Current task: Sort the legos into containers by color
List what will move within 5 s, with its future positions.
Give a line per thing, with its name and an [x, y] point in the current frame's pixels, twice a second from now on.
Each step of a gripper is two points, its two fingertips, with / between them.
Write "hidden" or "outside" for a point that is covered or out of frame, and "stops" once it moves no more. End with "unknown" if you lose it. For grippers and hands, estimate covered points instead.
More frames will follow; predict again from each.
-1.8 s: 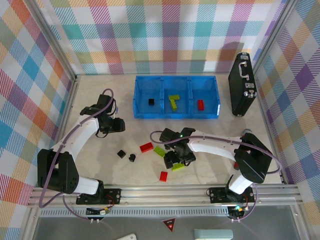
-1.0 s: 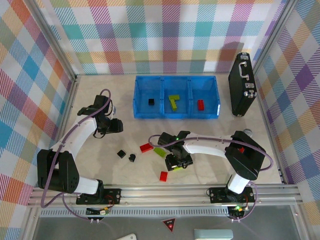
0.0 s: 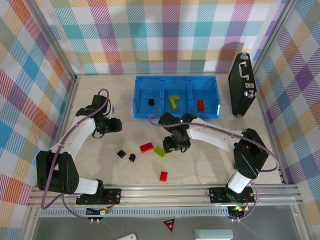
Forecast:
green lego brick: [175, 149] [175, 117] [177, 105] hidden [182, 106] [182, 106] [182, 106] [182, 106] hidden hidden [182, 106]
robot's left gripper: [109, 130]/[118, 128] [109, 130]/[118, 128] [110, 130]/[118, 128] [110, 130]/[118, 128] [110, 130]/[119, 128] [111, 129]/[119, 128] [111, 129]/[120, 127] [111, 129]/[120, 128] [114, 133]/[123, 131] [115, 150]/[124, 148] [117, 152]/[126, 150]
robot's right gripper: [169, 150]/[180, 147] [168, 116]/[179, 115] [170, 104]/[179, 104] [172, 99]/[181, 102] [176, 97]/[181, 103] [176, 100]/[181, 109] [176, 96]/[183, 107] [172, 96]/[184, 101] [174, 115]/[185, 115] [178, 128]/[189, 128] [178, 130]/[189, 130]

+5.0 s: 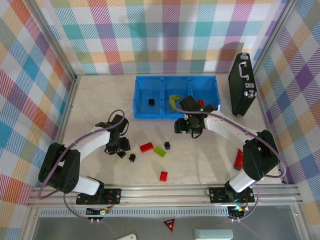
black lego brick: [122, 154] [122, 154] [120, 155] [122, 147] hidden hidden [145, 104] stops
robot's left gripper: [117, 152]/[126, 149] [115, 157]/[124, 154] [116, 157]/[123, 155] [121, 148]/[127, 147] [134, 128]/[140, 127] [144, 108]/[150, 108] [144, 104]/[149, 104] [141, 103]/[148, 103] [141, 102]/[148, 103] [133, 99]/[140, 100] [111, 110]/[119, 109]
robot's right gripper: [178, 130]/[189, 130] [178, 131]/[190, 131] [178, 131]/[189, 131] [179, 132]/[190, 132] [185, 135]/[196, 135] [188, 136]/[200, 137] [191, 139]/[203, 140] [192, 141]/[204, 141] [192, 139]/[203, 140] [184, 137]/[195, 137] [175, 139]/[185, 138]

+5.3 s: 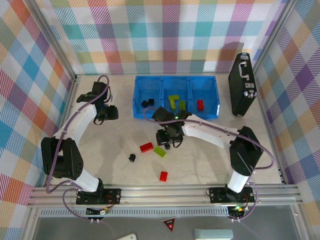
red lego brick: [146, 147] [146, 147] [146, 147] [146, 147] [146, 147] [146, 147] [154, 134] [177, 127] [189, 115] [197, 101] [201, 94]
robot's right gripper: [161, 142]/[172, 140] [140, 145]/[153, 142] [138, 148]/[153, 143] [140, 149]/[154, 145] [141, 149]/[153, 145] [142, 148]/[152, 144] [148, 132]/[159, 129] [174, 127]/[185, 125] [193, 114]/[204, 113] [196, 97]/[206, 97] [197, 92]/[207, 93]

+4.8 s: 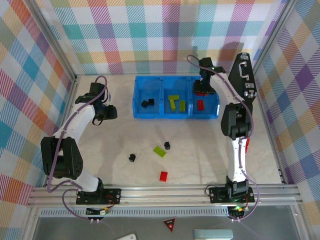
black lego brick: [167, 145] [167, 145] [167, 145] [167, 145] [167, 145] [167, 145] [167, 145] [167, 145] [167, 145] [167, 145] [161, 137]
robot's right gripper: [197, 92]/[207, 92] [196, 96]/[205, 97] [195, 95]/[206, 96] [196, 91]/[208, 92] [196, 96]/[208, 97] [180, 120]/[192, 118] [169, 137]/[180, 135] [163, 144]/[173, 143] [164, 147]/[171, 145] [165, 146]/[170, 145] [160, 138]/[165, 137]

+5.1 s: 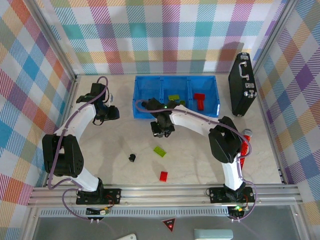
black lego brick: [160, 134] [149, 122] [149, 113] [150, 109] [151, 110] [153, 110] stops
robot's left gripper: [109, 117]/[116, 117] [109, 117]/[116, 116] [109, 117]/[116, 116] [109, 117]/[115, 116] [103, 112]/[109, 111] [106, 113]/[113, 112] [116, 117]/[123, 117] [131, 131]/[139, 132] [127, 149]/[136, 150] [129, 155]/[138, 155] [133, 159]/[141, 159]
robot's right gripper: [157, 135]/[162, 134] [147, 121]/[152, 120] [148, 110]/[152, 108] [150, 108]/[154, 107] [149, 109]/[155, 107] [150, 108]/[157, 106] [158, 107]/[166, 104] [177, 118]/[185, 116] [185, 127]/[193, 125] [186, 128]/[194, 127] [187, 129]/[195, 128]

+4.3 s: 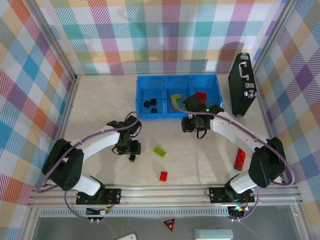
black lego brick: [132, 158] [133, 157] [135, 156] [136, 155] hidden hidden hidden hidden hidden hidden [154, 99]
robot's left gripper: [127, 153]/[137, 153] [131, 158]/[139, 158] [134, 160]/[140, 160] [137, 156]/[141, 156] [142, 142]/[147, 142] [150, 115]/[154, 115] [152, 103]/[156, 103] [153, 105]/[157, 105] [152, 107]/[158, 106] [149, 97]/[155, 97] [127, 106]/[134, 105]
robot's right gripper: [186, 127]/[194, 126] [186, 128]/[195, 127] [187, 130]/[195, 129] [187, 130]/[196, 129] [191, 131]/[199, 131] [195, 132]/[203, 132] [196, 134]/[205, 133] [197, 134]/[205, 134] [197, 134]/[205, 134] [193, 133]/[201, 133] [181, 137]/[189, 136]

